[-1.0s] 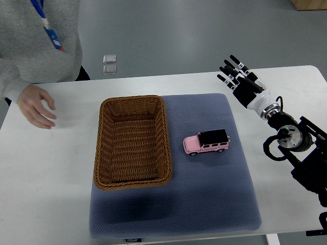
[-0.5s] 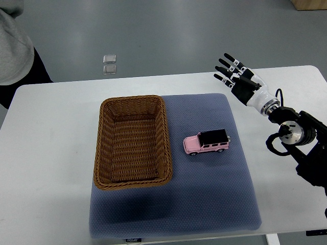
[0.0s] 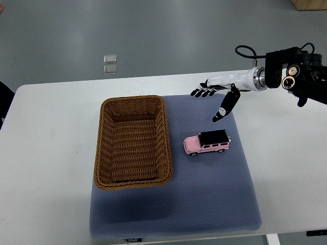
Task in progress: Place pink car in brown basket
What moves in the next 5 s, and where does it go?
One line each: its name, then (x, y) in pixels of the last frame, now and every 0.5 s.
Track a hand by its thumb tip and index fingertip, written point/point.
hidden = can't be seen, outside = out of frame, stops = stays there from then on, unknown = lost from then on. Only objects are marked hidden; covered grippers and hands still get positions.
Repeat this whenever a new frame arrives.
pink toy car: (207, 142) (207, 142) (207, 142) (207, 143) (209, 134) (200, 114) (163, 117) (132, 135) (134, 140) stops
right robot hand: (214, 120)/(192, 94) (216, 131)/(195, 106) (218, 142)/(198, 118) (220, 150)/(201, 130) (224, 138)/(206, 123) (216, 114)/(196, 100) (179, 116)/(160, 102) (144, 134)/(128, 118) (143, 112)/(129, 82) (187, 54)/(191, 29) (232, 70)/(226, 47)

